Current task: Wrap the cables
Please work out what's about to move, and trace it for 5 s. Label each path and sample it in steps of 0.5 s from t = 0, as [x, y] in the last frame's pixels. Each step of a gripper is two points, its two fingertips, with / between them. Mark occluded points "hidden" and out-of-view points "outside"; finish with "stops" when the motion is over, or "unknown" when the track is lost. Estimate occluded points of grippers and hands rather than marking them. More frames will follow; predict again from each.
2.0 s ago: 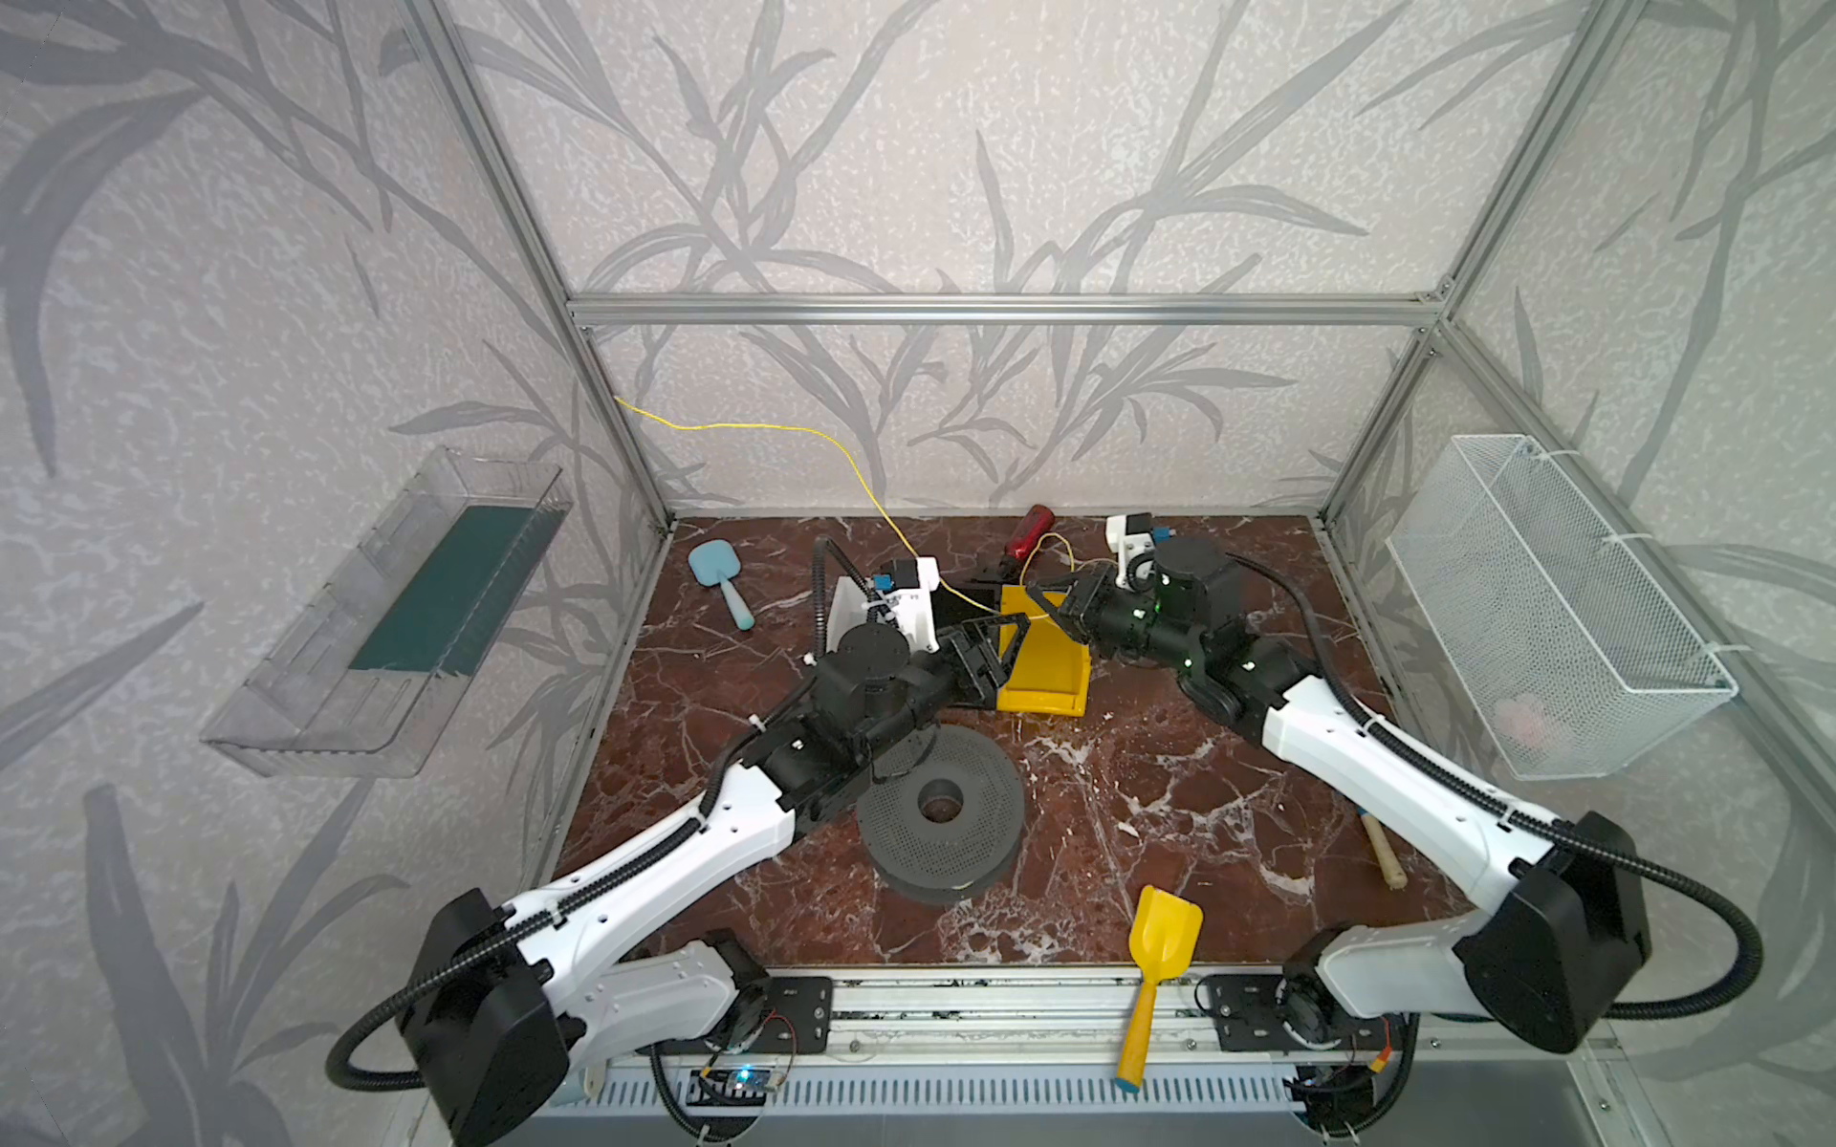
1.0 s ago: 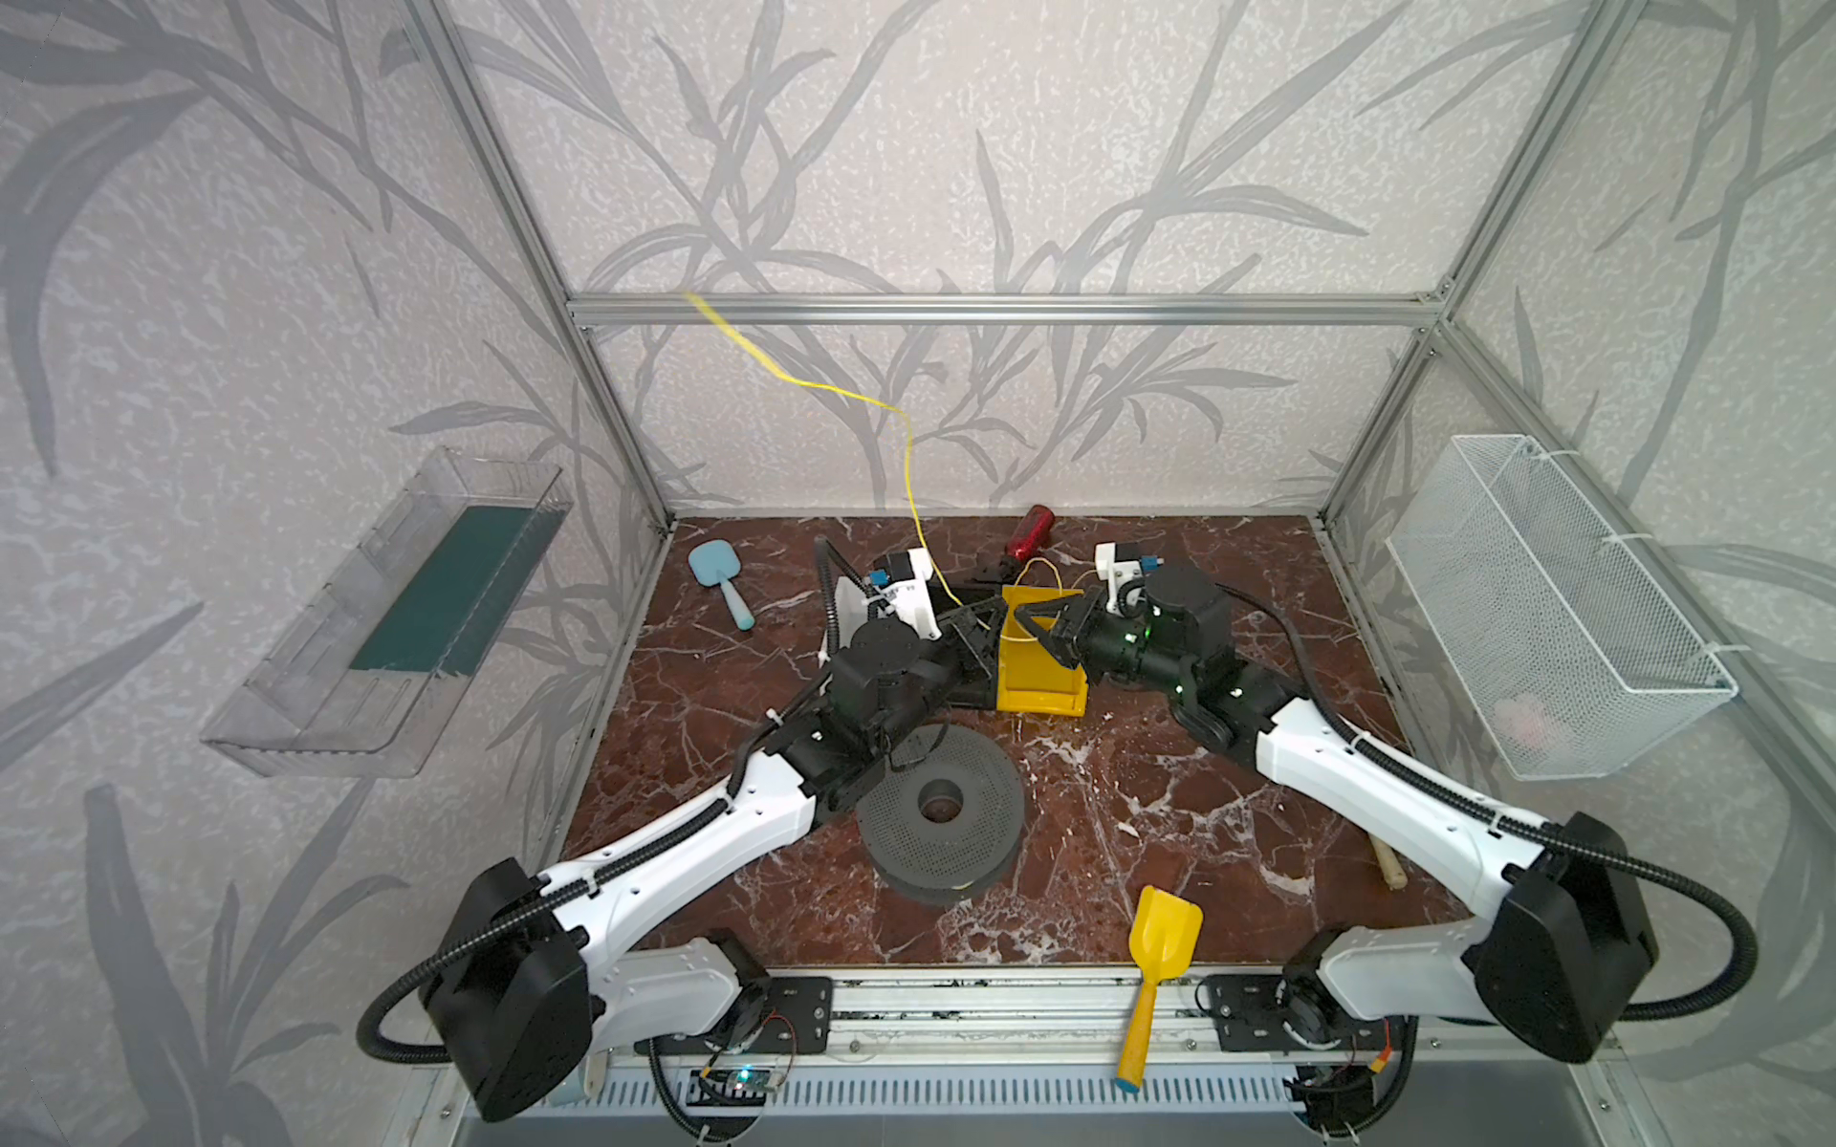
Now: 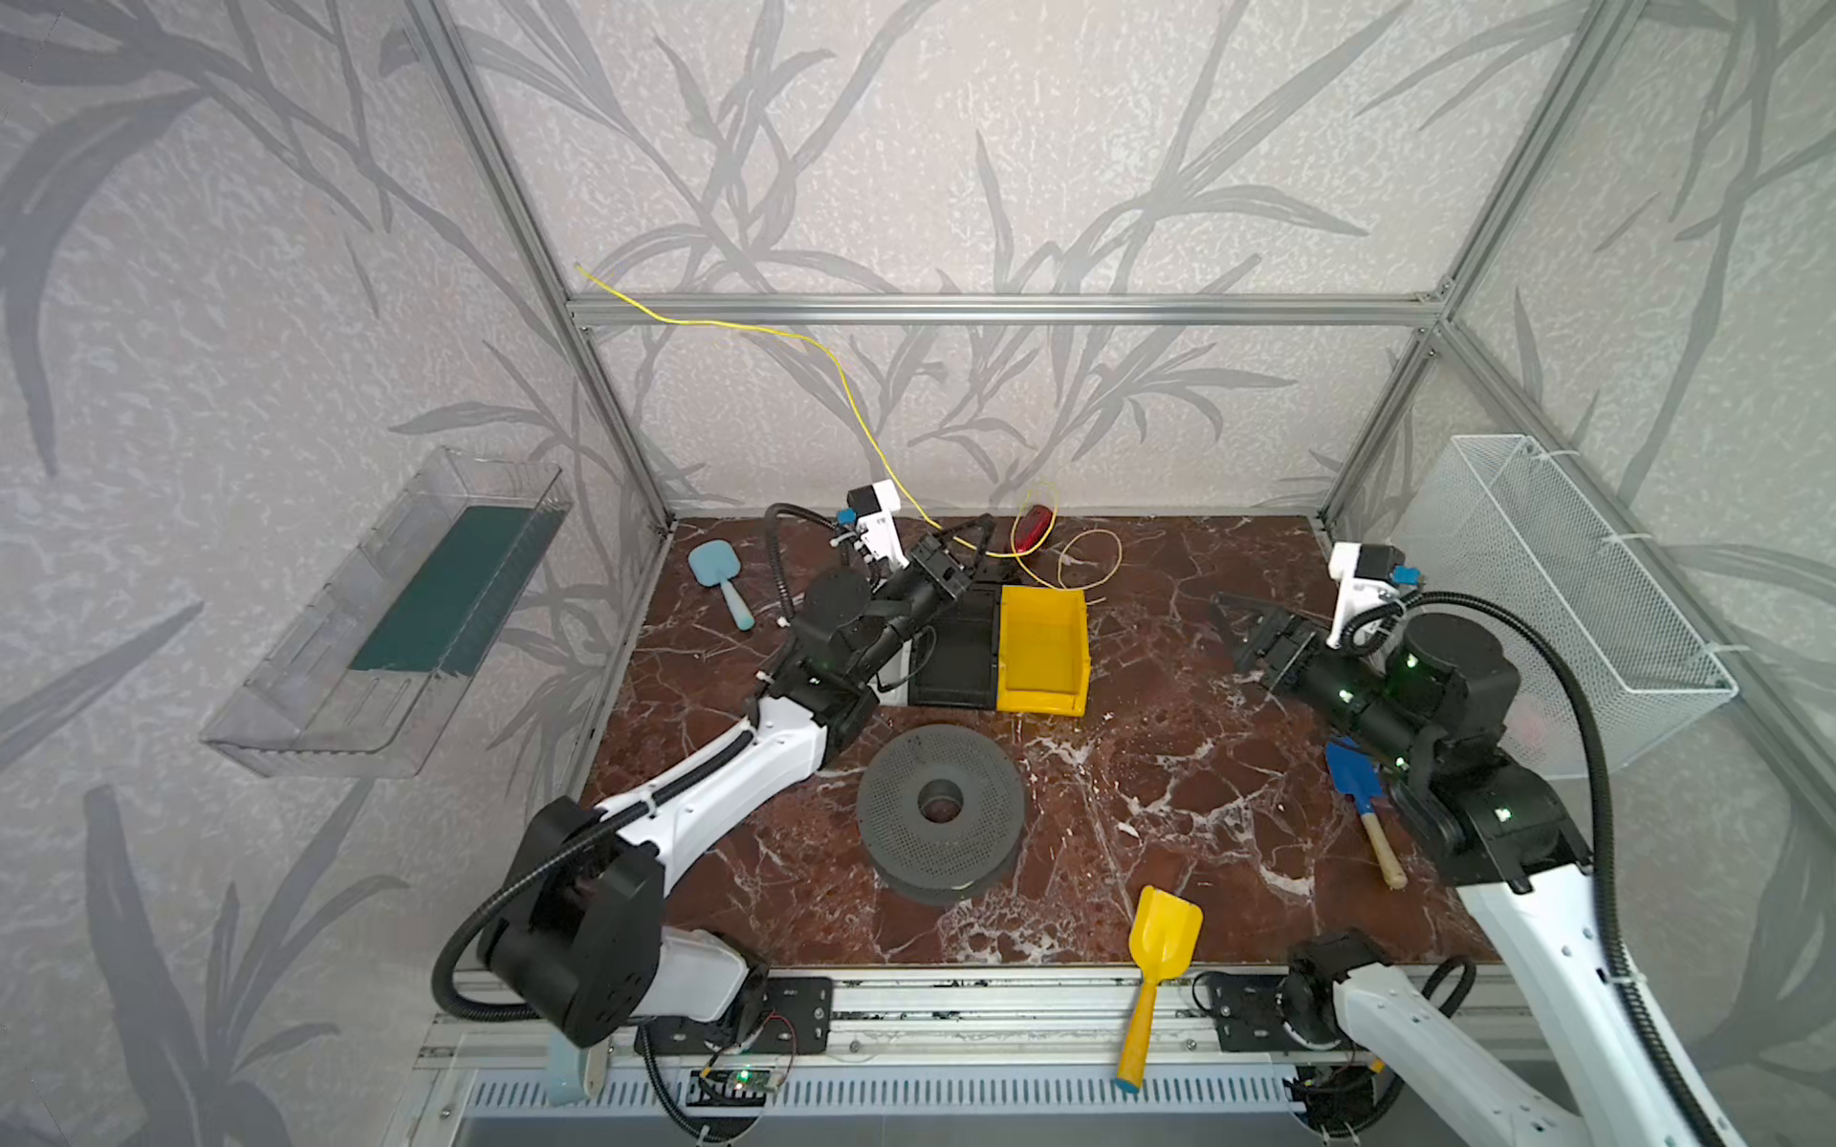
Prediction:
yellow cable: [881, 450] [848, 403] [835, 377] [833, 378] [837, 399] [837, 415] [832, 424] [763, 419] [718, 437] [695, 437] [703, 413]
robot's left gripper: [989, 520]/[989, 520] [975, 495]/[975, 494] [979, 455]/[979, 455] [958, 458]/[958, 458] [951, 443]/[952, 443] [941, 447]/[941, 447] [936, 450]/[936, 450] [891, 452]/[891, 452] [844, 484]/[844, 484] [870, 439]/[870, 439] [890, 423]/[890, 423]
robot's right gripper: [1206, 598]/[1242, 614] [1200, 627]/[1239, 647] [1174, 619]/[1208, 630] [1067, 683]/[1086, 677] [1033, 671]/[1035, 662] [988, 714]/[984, 700] [963, 729]/[963, 713] [1025, 709]/[1036, 689] [1030, 700]/[1046, 695] [1008, 712]/[1028, 709] [989, 688]/[1009, 687]

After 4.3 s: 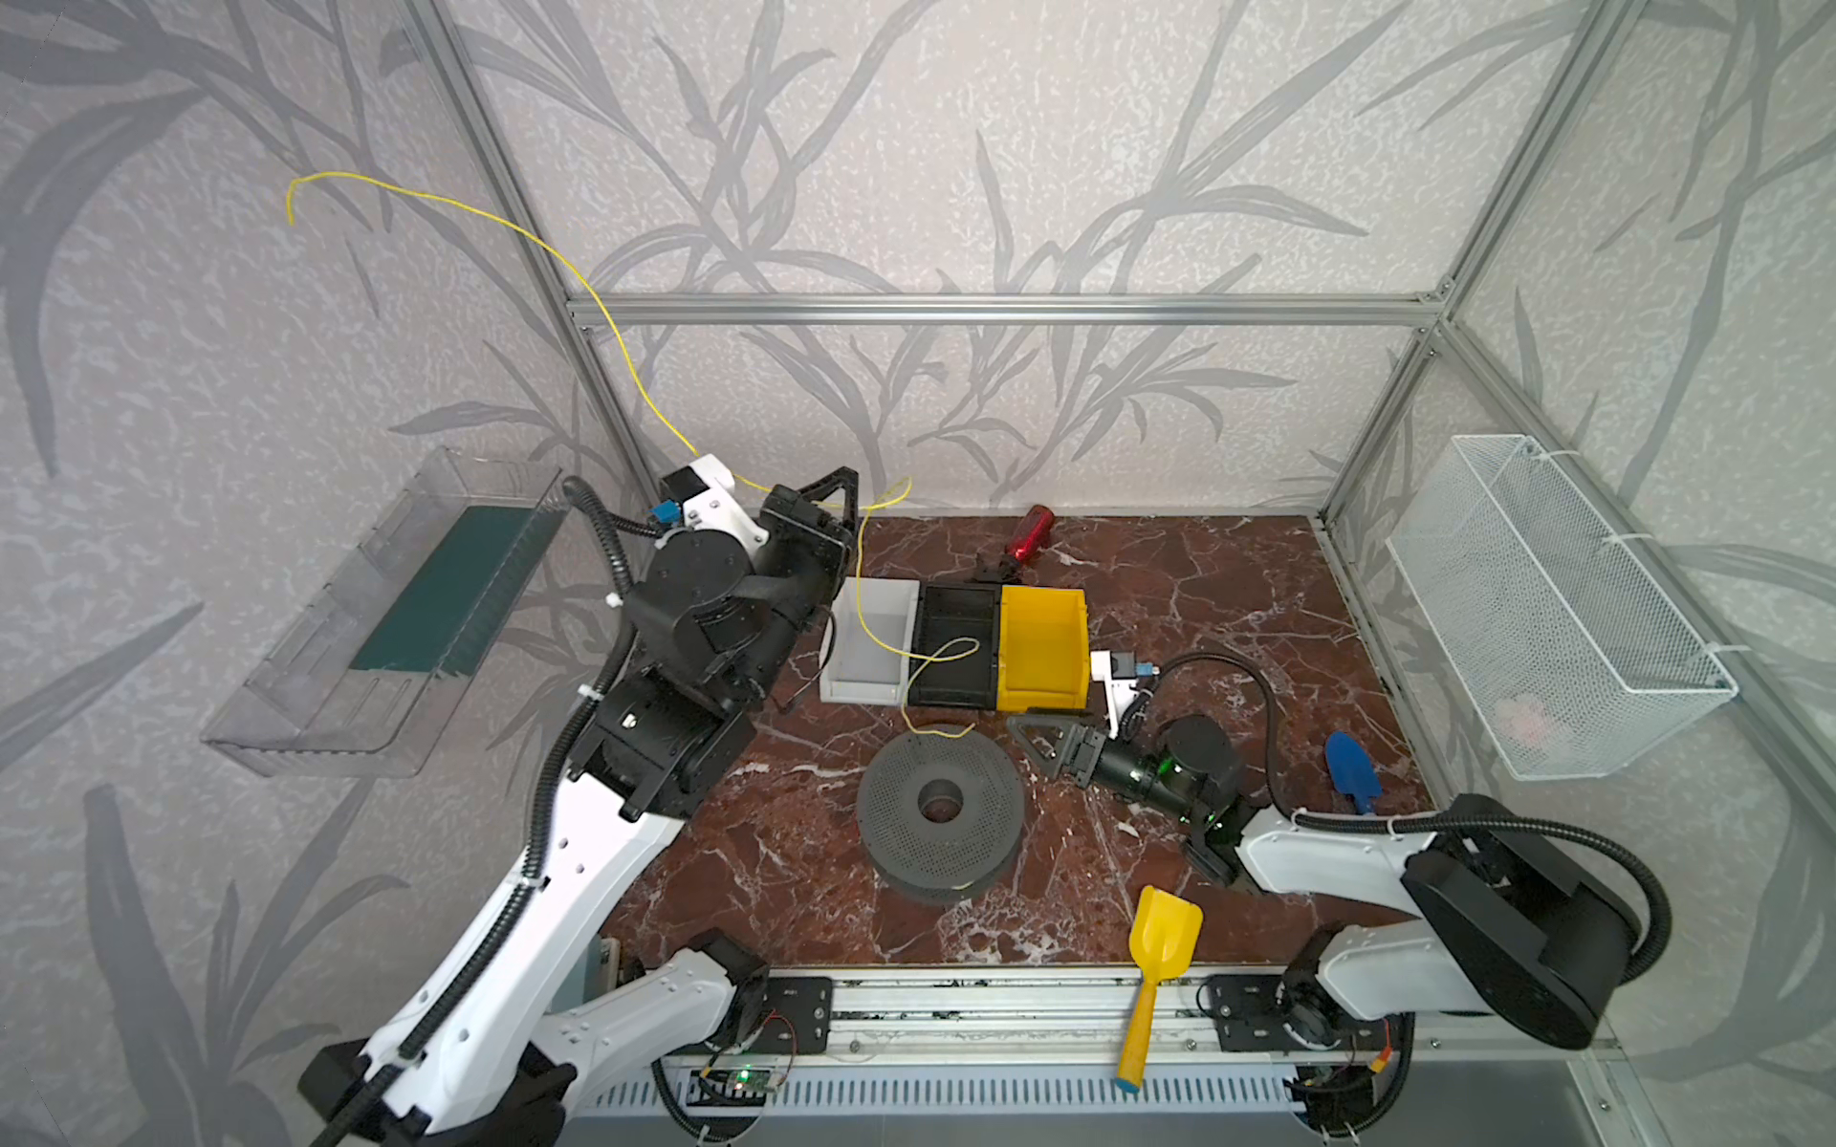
yellow cable: [691, 447] [700, 422] [709, 398] [717, 373] [700, 373] [713, 428] [738, 466] [763, 496] [758, 501] [764, 513] [810, 554]
robot's left gripper: [852, 474]/[852, 474] [879, 429]/[879, 429] [899, 425]/[899, 425] [900, 426]/[900, 426] [891, 424]/[891, 424] [766, 372]/[766, 372] [707, 420]/[707, 420] [708, 434]/[709, 434] [734, 466]/[735, 466] [712, 463]/[712, 463] [782, 523]/[782, 523]
robot's right gripper: [1010, 716]/[1029, 709] [1003, 692]/[1022, 689] [974, 686]/[992, 687] [959, 676]/[968, 678] [968, 673]/[968, 674] [1132, 654]/[1134, 654] [1243, 703]/[1245, 704] [1266, 677]/[1268, 678] [1280, 693]/[1282, 694] [1275, 679]/[1277, 680] [1221, 648]/[1267, 665]

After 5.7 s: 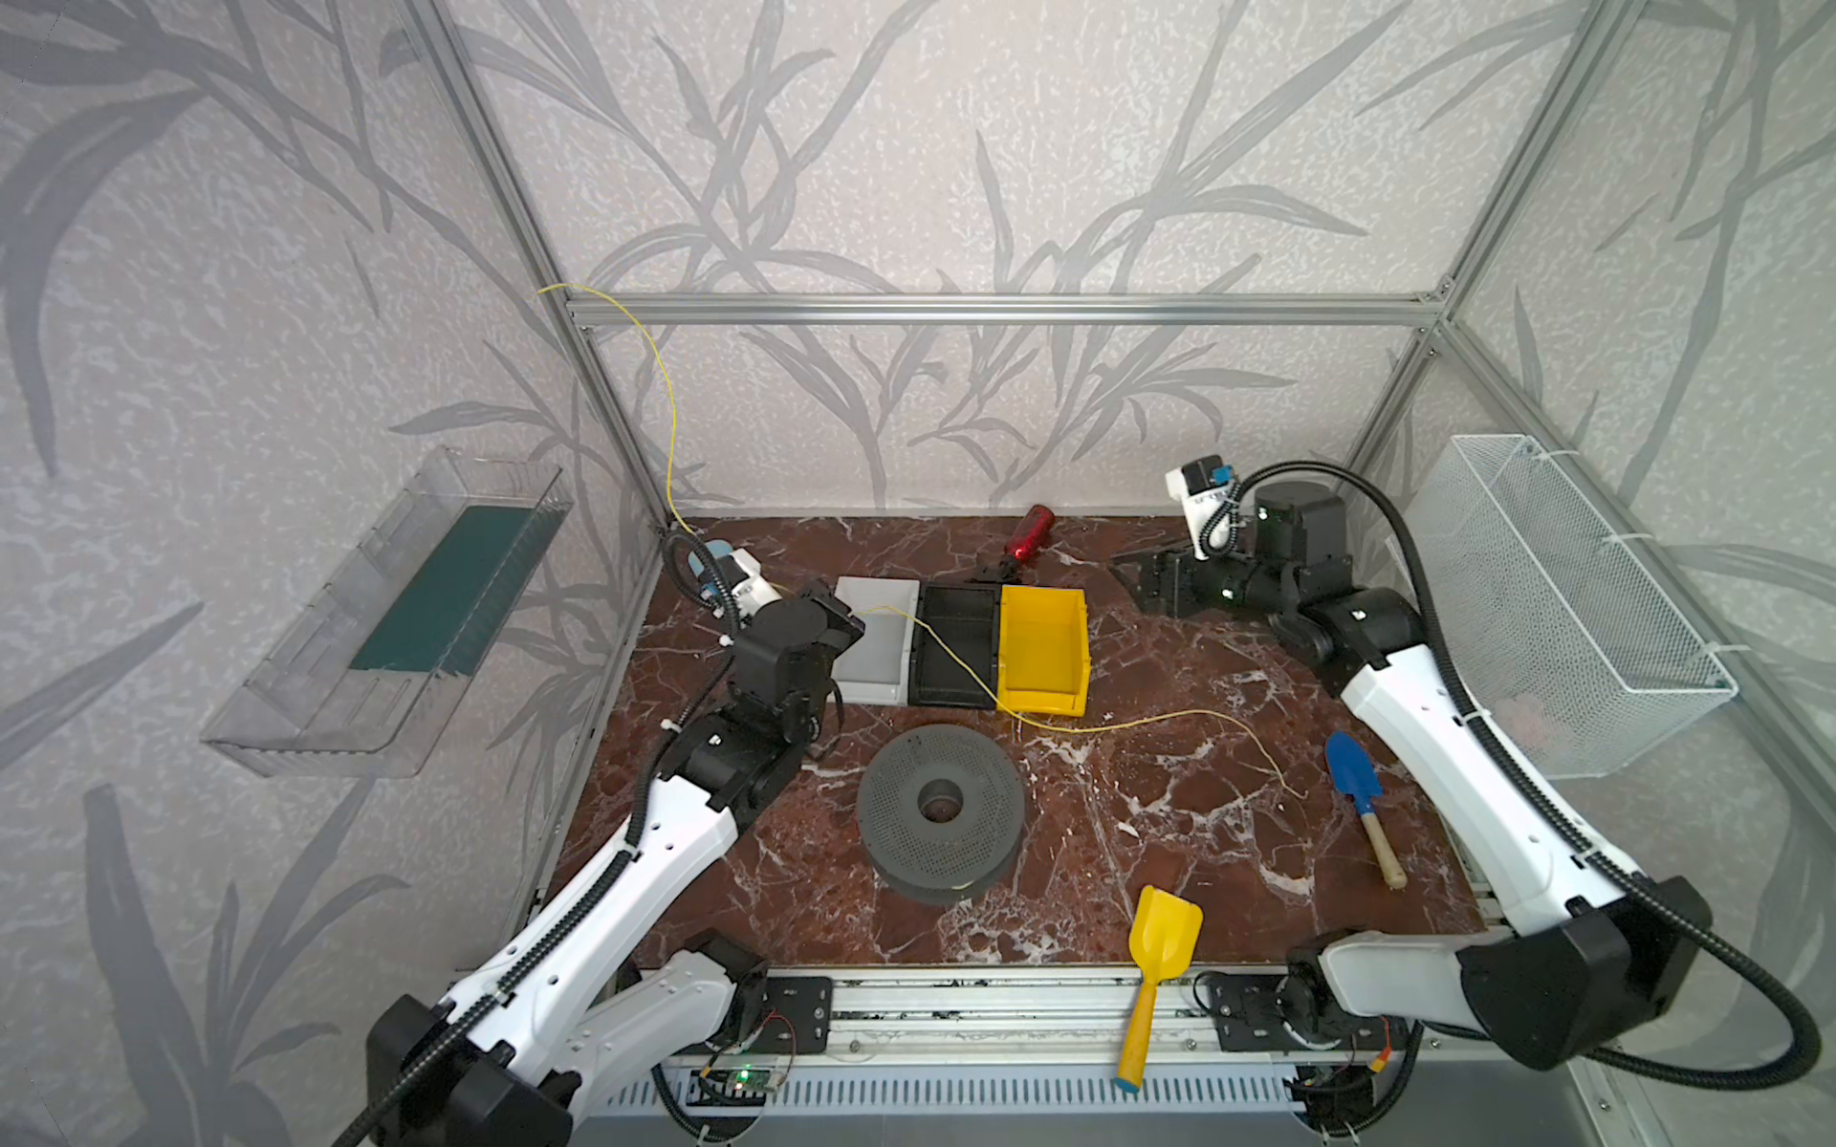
yellow cable: [875, 611] [897, 621] [905, 636] [916, 638] [932, 657] [995, 690] [1025, 717] [1024, 738] [1033, 767] [1090, 748] [1151, 726]
robot's left gripper: [822, 583]/[822, 583] [849, 593]/[849, 593] [859, 608]/[859, 608] [867, 613]/[867, 613] [868, 616]/[868, 616] [803, 583]/[842, 559] [767, 510]/[808, 494] [783, 469]/[815, 453] [780, 437]/[807, 422] [756, 441]/[756, 441] [849, 539]/[849, 539]
robot's right gripper: [1111, 564]/[1159, 549] [912, 624]/[924, 579] [868, 662]/[865, 621] [874, 664]/[875, 626] [868, 655]/[868, 652] [904, 661]/[903, 658] [948, 710]/[948, 707] [973, 744]/[972, 742] [978, 788]/[976, 786] [987, 760]/[986, 758] [1033, 654]/[1034, 652]

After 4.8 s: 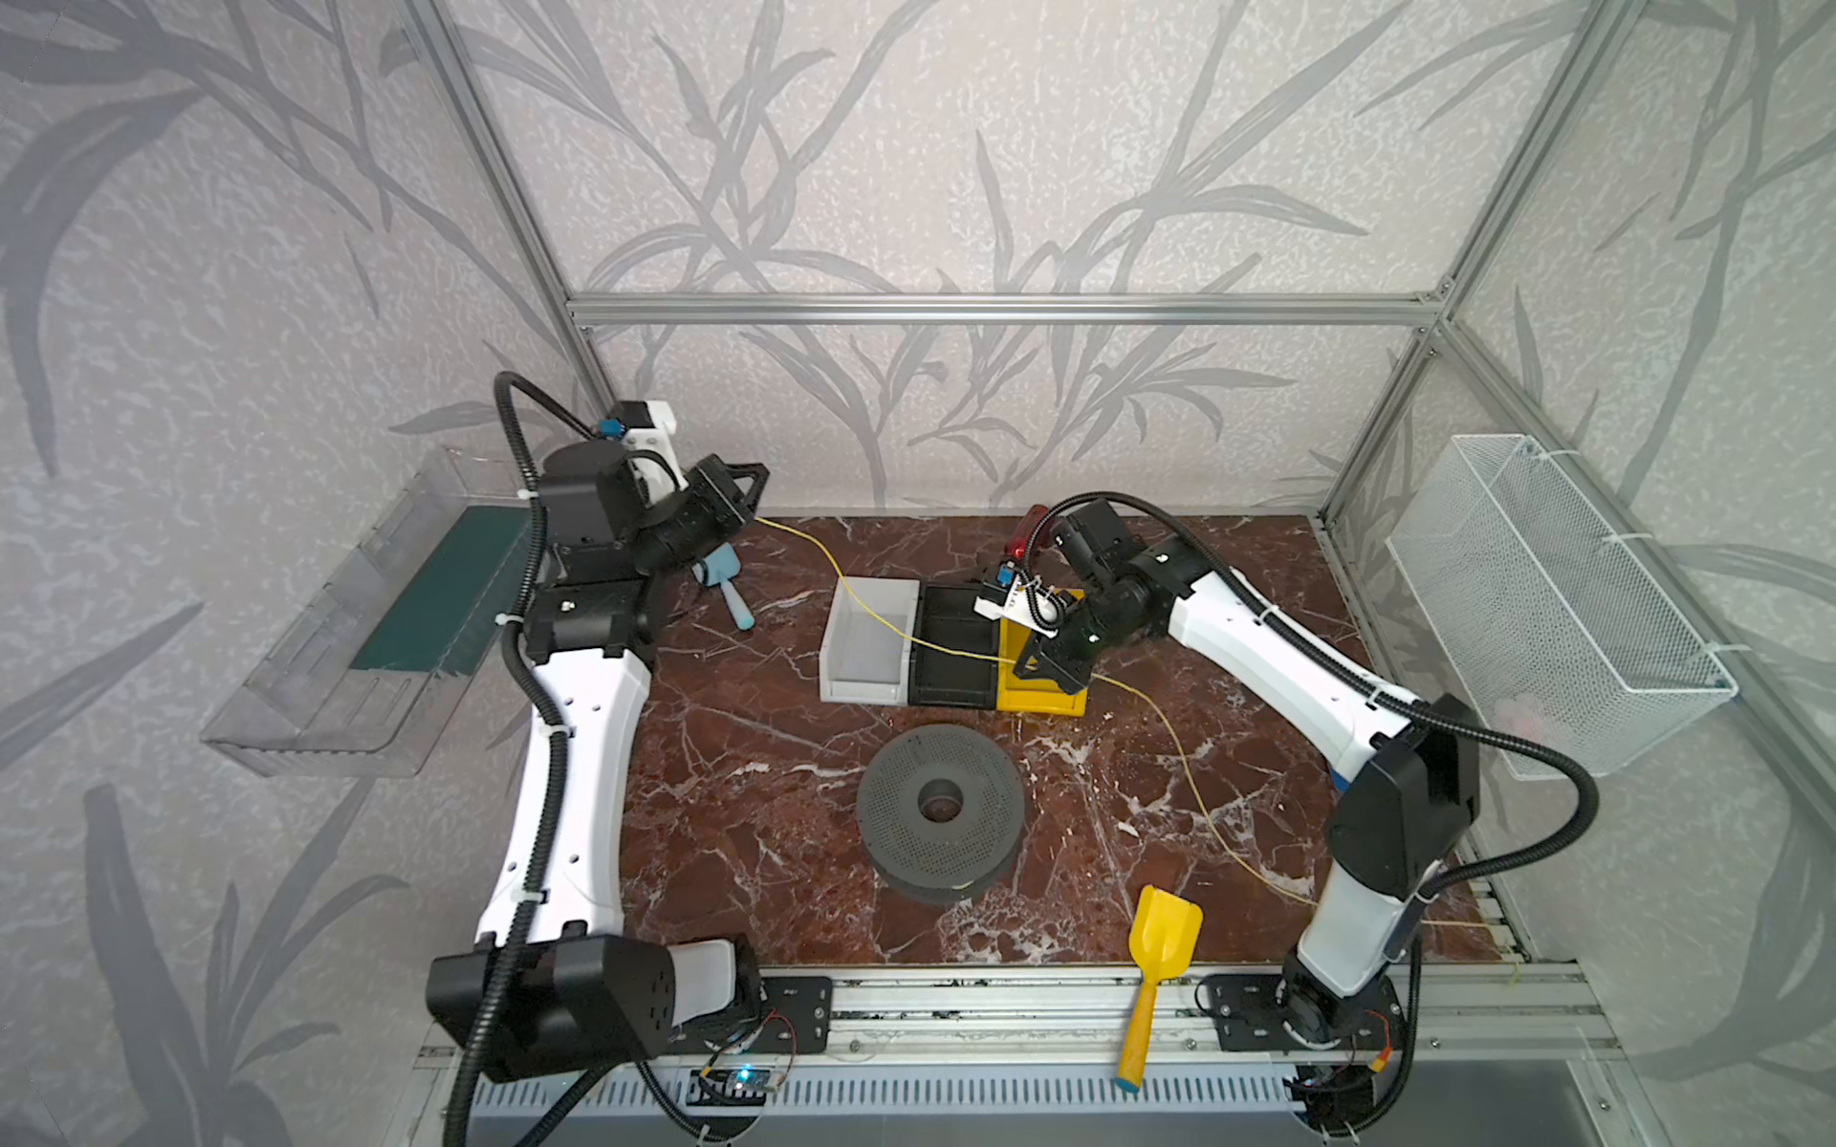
yellow cable: [1142, 697] [1163, 759] [1171, 762] [1176, 817] [1176, 857] [1182, 837] [1176, 849] [1169, 865] [1142, 894] [1138, 927] [1121, 934]
robot's left gripper: [767, 469]/[767, 469] [867, 594]/[867, 594] [886, 566]/[886, 566] [950, 582]/[950, 581] [944, 588]/[944, 588] [945, 586]/[946, 586] [945, 587]/[945, 587] [939, 592]/[954, 578] [795, 585]/[828, 559] [834, 778]/[865, 751] [858, 835]/[881, 813]
robot's right gripper: [1015, 676]/[1016, 674] [1038, 695]/[1058, 655] [981, 652]/[1002, 599] [930, 655]/[942, 614] [928, 651]/[929, 648] [933, 671]/[938, 649] [944, 678]/[946, 670] [962, 669]/[963, 666] [988, 680]/[988, 678] [993, 727]/[994, 726] [979, 730]/[979, 729]

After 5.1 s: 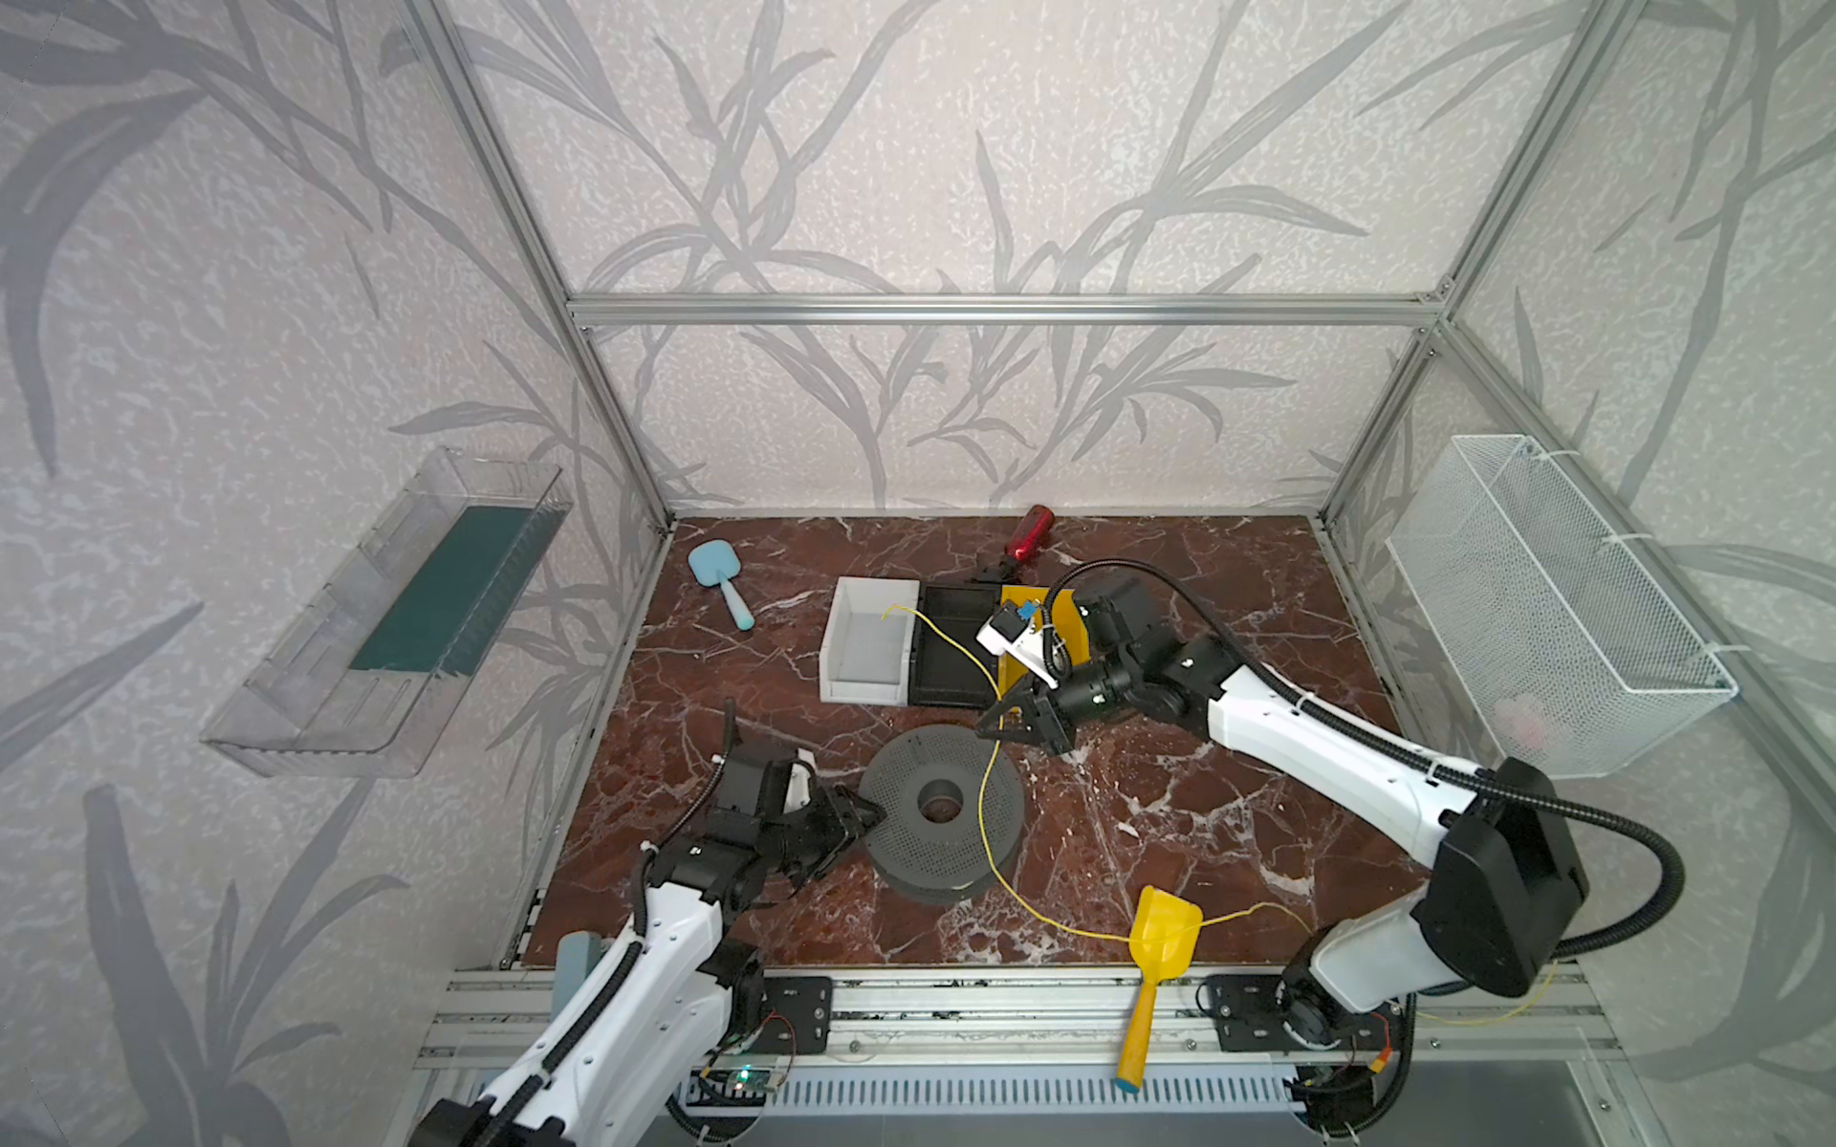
yellow cable: [1119, 935] [1105, 937] [1105, 943] [1105, 963] [1107, 975] [1107, 975] [1105, 975] [1067, 972] [1047, 976] stops
grey cable spool: [941, 809] [933, 800] [911, 776] [914, 756] [922, 745] [943, 743] stops
robot's left gripper: [864, 836]/[884, 815] [896, 802]/[900, 797] [888, 753]/[891, 750] [919, 695]/[920, 695] [944, 703]/[945, 703] [947, 706]/[964, 701] [921, 687]/[967, 670] [817, 680]/[865, 653] [849, 674]/[897, 648] stops
robot's right gripper: [976, 732]/[977, 730] [969, 734]/[970, 732] [988, 731]/[988, 729] [1022, 749]/[1023, 747] [1044, 762]/[1045, 760] [1045, 761]/[1046, 759] [1040, 762]/[1041, 760] [995, 770]/[996, 768] [960, 781]/[962, 779] stops

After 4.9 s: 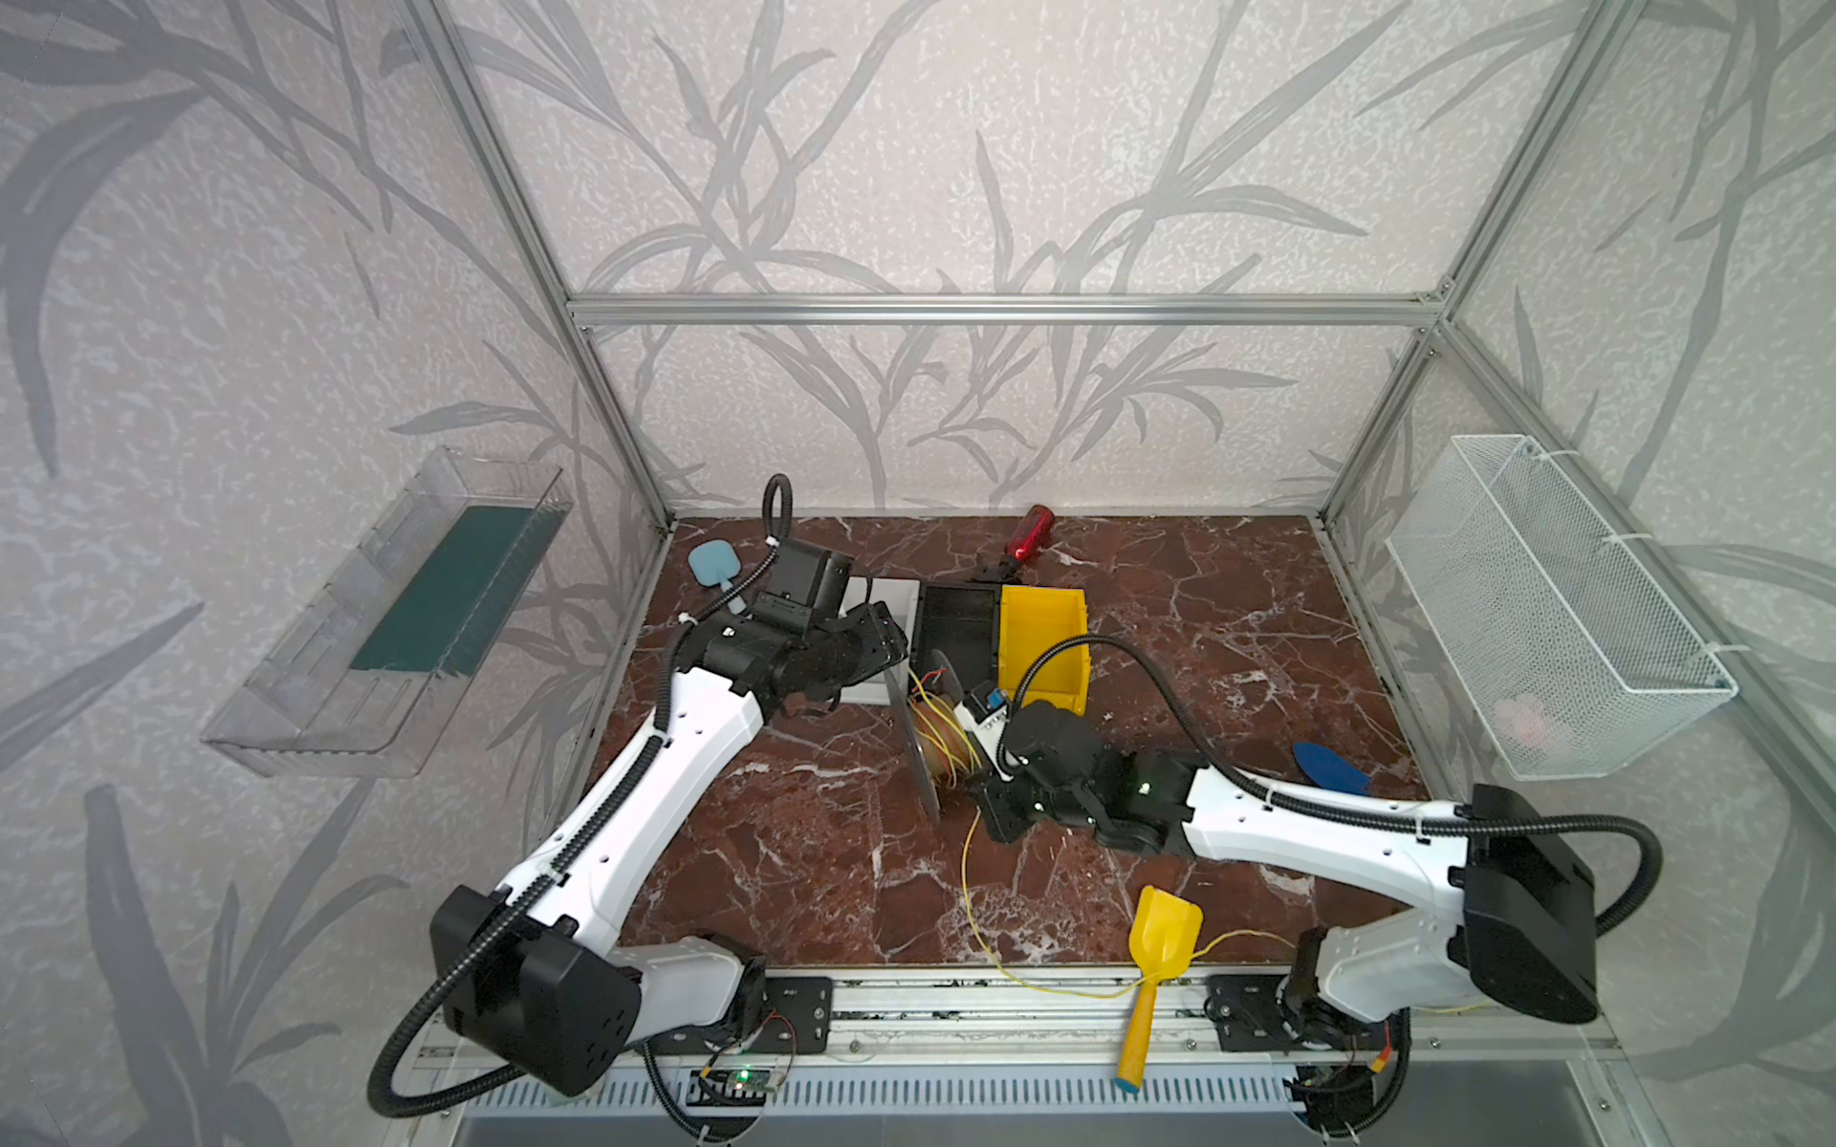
yellow cable: [1047, 984] [1047, 986] [1047, 986] [1047, 991] [1038, 991] [1034, 987] [1021, 948] [1017, 882] [990, 820] [1038, 760] [1107, 706]
grey cable spool: [944, 737] [941, 737] [941, 737] [941, 739] [929, 745] [915, 741] [912, 711] [905, 672] [881, 637] [864, 625] [892, 697]
robot's left gripper: [857, 664]/[904, 639] [864, 676]/[910, 651] [872, 700]/[908, 682] [890, 699]/[904, 693] [898, 699]/[899, 698] [890, 694]/[891, 694] [870, 676]/[871, 675] [852, 645]/[854, 645] [822, 619]/[823, 618] [796, 617]/[797, 616] [823, 674]/[824, 674]
robot's right gripper: [966, 784]/[968, 783] [965, 794]/[967, 793] [963, 800]/[965, 798] [959, 808]/[961, 806] [946, 818]/[948, 816] [929, 854]/[964, 812] [1004, 839]/[1032, 795] [1019, 915]/[1042, 878] [1025, 965]/[1045, 934] [1048, 823]/[1049, 823] [1071, 716]/[1073, 716]

